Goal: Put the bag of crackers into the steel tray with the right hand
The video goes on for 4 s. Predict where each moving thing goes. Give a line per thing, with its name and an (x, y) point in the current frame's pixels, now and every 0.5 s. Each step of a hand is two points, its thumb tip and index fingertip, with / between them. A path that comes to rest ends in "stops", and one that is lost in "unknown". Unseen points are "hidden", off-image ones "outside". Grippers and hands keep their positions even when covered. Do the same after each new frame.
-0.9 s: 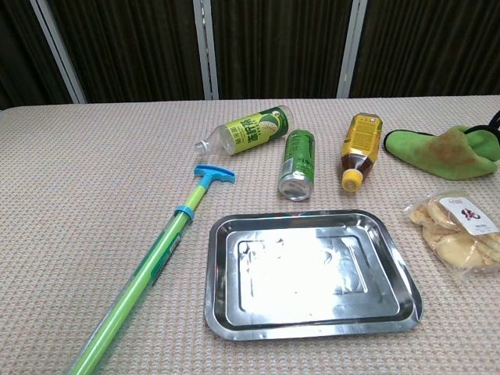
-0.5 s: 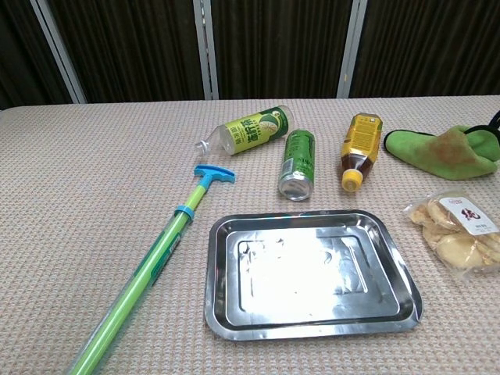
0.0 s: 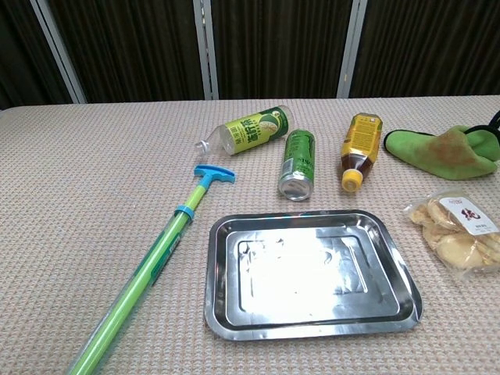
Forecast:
clear bag of crackers: (460, 233) (460, 233) (460, 233) (459, 233) (466, 236) (404, 213) (308, 250) (298, 273) (297, 273)
right robot hand: outside outside (498, 242)/(429, 162) (481, 262)/(413, 189) (463, 245)/(444, 216) (407, 220)/(388, 184) (304, 262)/(285, 225) (342, 227)/(270, 139) outside

